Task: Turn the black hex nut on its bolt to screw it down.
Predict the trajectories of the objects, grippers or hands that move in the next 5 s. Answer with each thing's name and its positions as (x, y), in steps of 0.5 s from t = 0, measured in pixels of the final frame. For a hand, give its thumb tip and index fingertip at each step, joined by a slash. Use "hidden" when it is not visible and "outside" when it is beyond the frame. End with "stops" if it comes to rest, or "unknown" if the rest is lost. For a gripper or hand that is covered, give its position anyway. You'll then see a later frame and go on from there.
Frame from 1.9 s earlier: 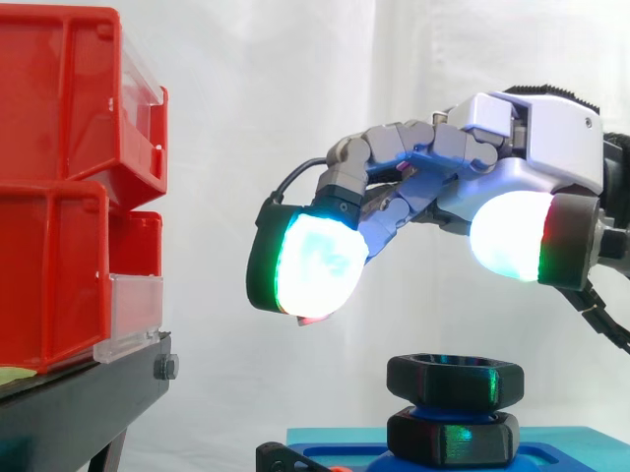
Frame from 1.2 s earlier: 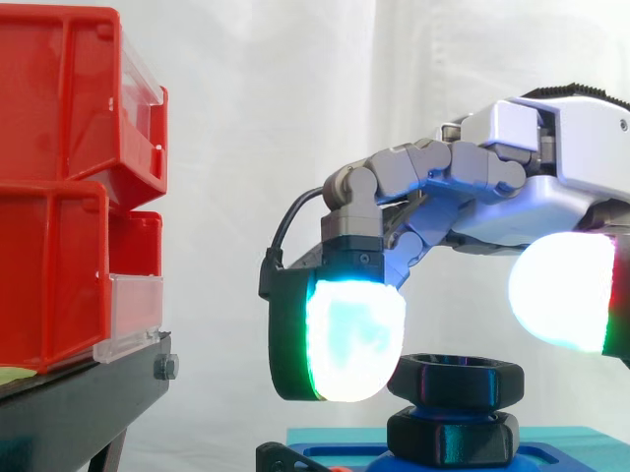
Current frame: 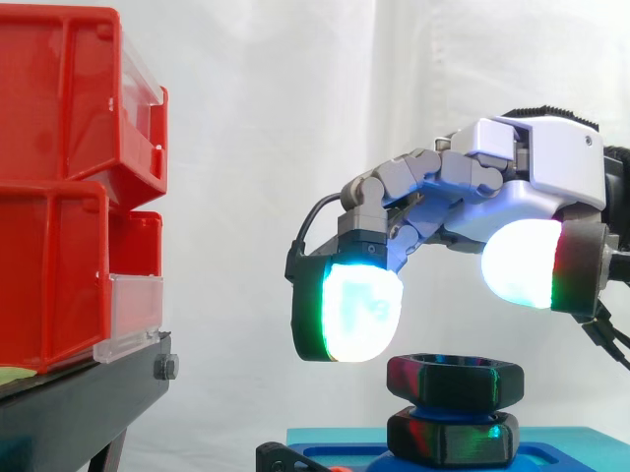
robot hand with glowing fingertips: (483, 261)/(358, 358) (496, 267)/(377, 356) (498, 249)/(366, 339) (506, 298)/(371, 385) (505, 304)/(369, 389) (499, 309)/(368, 383) (516, 328)/(384, 393) (502, 273)/(369, 335) (501, 248)/(351, 315) (509, 279)/(336, 365) (513, 293)/(341, 380)

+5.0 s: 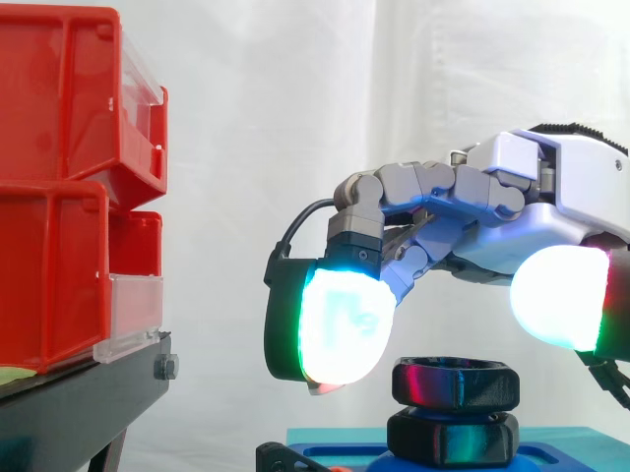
robot hand with glowing fingertips: (513, 293)/(341, 380) (511, 305)/(350, 387) (509, 316)/(360, 394) (509, 321)/(366, 395) (507, 318)/(377, 392) (504, 297)/(378, 367) (503, 272)/(368, 345) (505, 276)/(356, 363) (506, 334)/(353, 425) (501, 357)/(352, 450) (496, 355)/(357, 445)

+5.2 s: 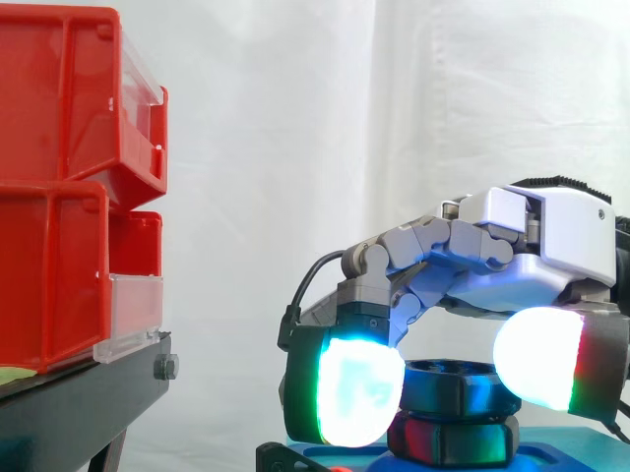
robot hand with glowing fingertips: (495, 354)/(359, 442) (497, 345)/(357, 427) (498, 333)/(355, 412) (497, 313)/(357, 390) (495, 293)/(359, 368) (493, 280)/(356, 355) (487, 292)/(333, 380) (485, 306)/(330, 400) (487, 321)/(341, 416) (489, 335)/(351, 432) (496, 336)/(367, 422)

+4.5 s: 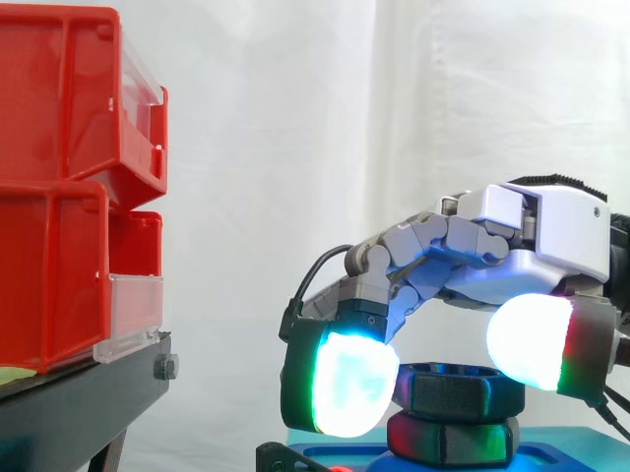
robot hand with glowing fingertips: (489, 335)/(351, 432) (496, 336)/(367, 422) (501, 326)/(377, 404) (499, 276)/(370, 357) (489, 242)/(340, 331) (497, 306)/(340, 382) (503, 426)/(345, 420) (500, 443)/(345, 433) (508, 432)/(346, 436) (518, 414)/(343, 435) (533, 364)/(340, 423)

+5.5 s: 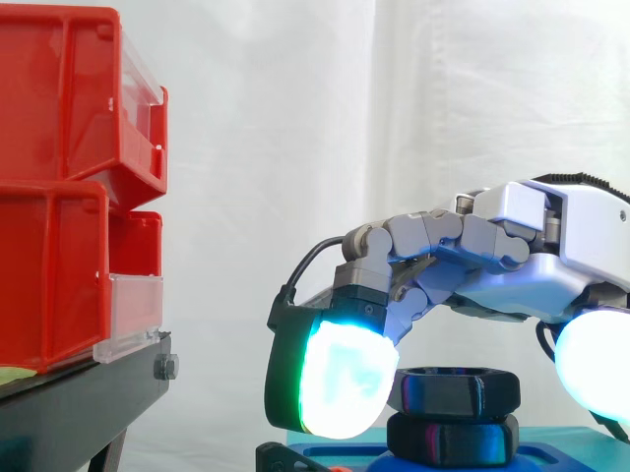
robot hand with glowing fingertips: (557, 359)/(342, 434) (545, 388)/(347, 432) (533, 417)/(351, 431) (531, 397)/(351, 419) (534, 383)/(352, 412) (535, 376)/(357, 407) (532, 368)/(366, 395) (532, 343)/(358, 372) (536, 325)/(339, 359) (534, 359)/(328, 390) (531, 437)/(329, 451)

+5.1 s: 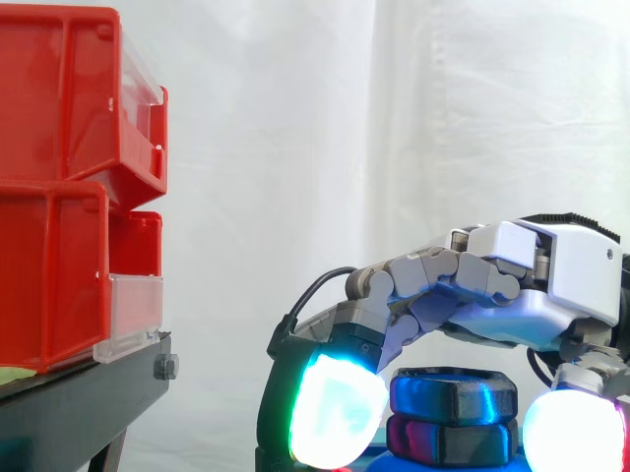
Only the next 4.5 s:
robot hand with glowing fingertips: (531, 452)/(330, 463) (526, 449)/(333, 455) (535, 432)/(340, 450) (532, 407)/(334, 426) (526, 381)/(325, 396) (520, 354)/(316, 367) (518, 391)/(326, 389) (518, 442)/(341, 424) (515, 438)/(359, 433) (513, 432)/(361, 430)

